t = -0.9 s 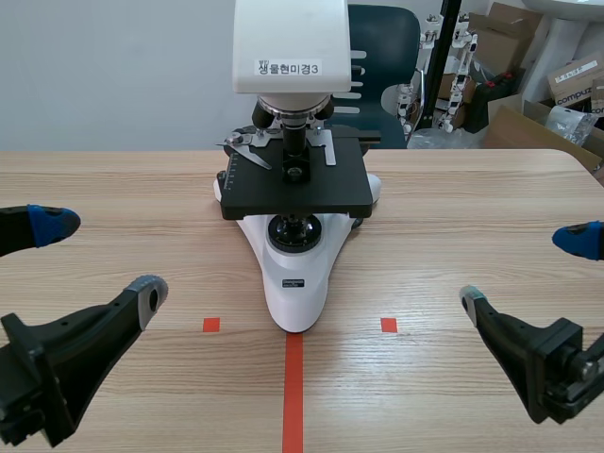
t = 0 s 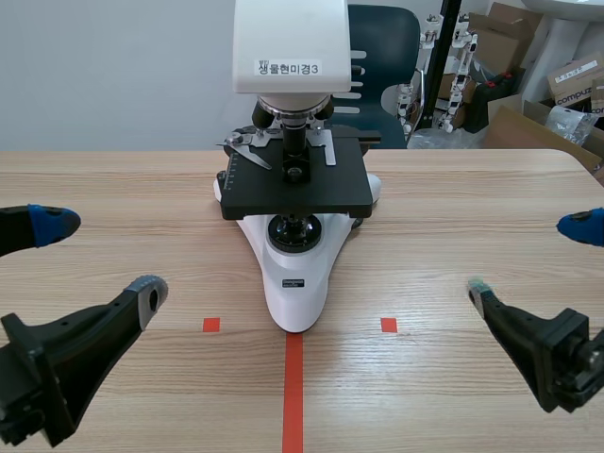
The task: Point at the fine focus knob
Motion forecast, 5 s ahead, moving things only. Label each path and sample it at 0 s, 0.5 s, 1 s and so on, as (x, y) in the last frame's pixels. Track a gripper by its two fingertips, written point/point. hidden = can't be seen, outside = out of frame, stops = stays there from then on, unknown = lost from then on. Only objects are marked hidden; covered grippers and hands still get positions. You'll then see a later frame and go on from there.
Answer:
robot's right gripper: (488, 287)/(573, 227) (563, 198)/(602, 172) outside (510, 114)/(515, 108) (452, 127)/(453, 126) (443, 120)/(443, 120) (417, 121)/(417, 120) stops

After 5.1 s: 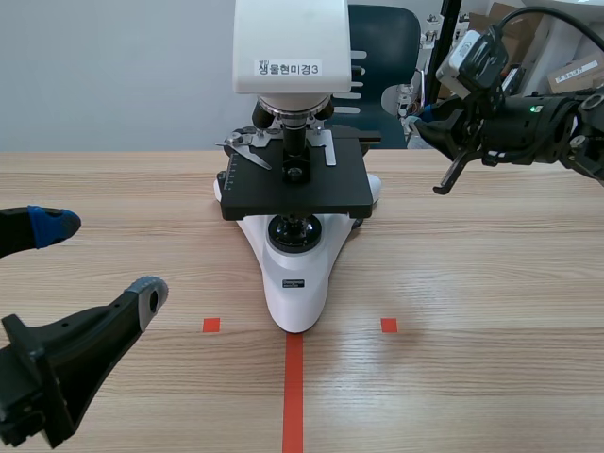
robot's right gripper: (414, 119)/(415, 119) (414, 119)/(415, 119) (414, 119)/(415, 119) (415, 120)/(416, 120) (522, 127)/(570, 94) (488, 166)/(548, 103) (416, 123)/(510, 72) (447, 134)/(564, 94) (438, 212)/(536, 146) (473, 248)/(563, 192) (473, 247)/(563, 192)

